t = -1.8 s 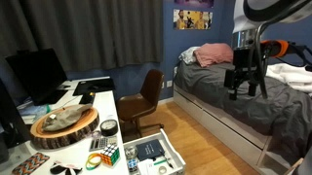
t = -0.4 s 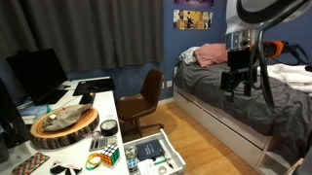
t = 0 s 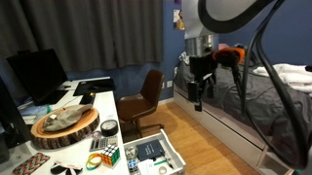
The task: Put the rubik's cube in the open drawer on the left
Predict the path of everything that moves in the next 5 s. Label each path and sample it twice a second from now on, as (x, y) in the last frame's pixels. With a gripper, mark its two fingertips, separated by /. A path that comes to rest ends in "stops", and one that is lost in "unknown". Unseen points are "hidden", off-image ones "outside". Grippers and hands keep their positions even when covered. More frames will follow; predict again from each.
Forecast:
gripper: (209, 97)/(198, 109) (161, 102)/(149, 113) (157, 105)/(145, 116) (150, 105)/(138, 116) (129, 116)/(116, 128) (122, 131)/(111, 145) (117, 139)/(105, 153) (114, 141)/(102, 156) (116, 144)/(104, 159) (118, 145)/(107, 159) (118, 144)/(107, 158)

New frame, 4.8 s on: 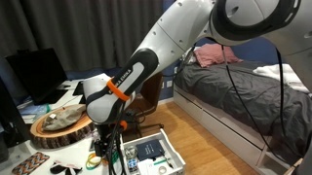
rubik's cube: (110, 155) (114, 146) (118, 137) (125, 134) (140, 142) (147, 147) (147, 148) (144, 154) (140, 163) (140, 164) (139, 167)
gripper: (119, 144)/(107, 158) (115, 146)/(107, 156) (114, 138)/(106, 147) (133, 124)/(124, 131) (150, 134)/(143, 142) (150, 138)/(145, 147) (149, 140)/(146, 149) (145, 145)/(145, 154) (140, 155)/(140, 164) (140, 156)/(141, 165) (138, 158)/(139, 167)

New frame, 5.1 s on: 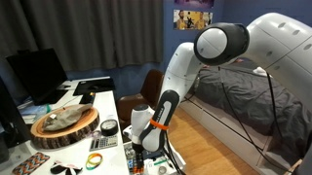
gripper: (138, 159)/(139, 168) (134, 162)/(136, 171) (133, 161)/(135, 170) (132, 163)/(134, 172) (132, 163)/(134, 172) (133, 162)/(135, 171) (135, 162)/(136, 171) (135, 162)/(136, 171) (133, 163)/(135, 172) (133, 162)/(135, 172) (133, 159)/(136, 172)

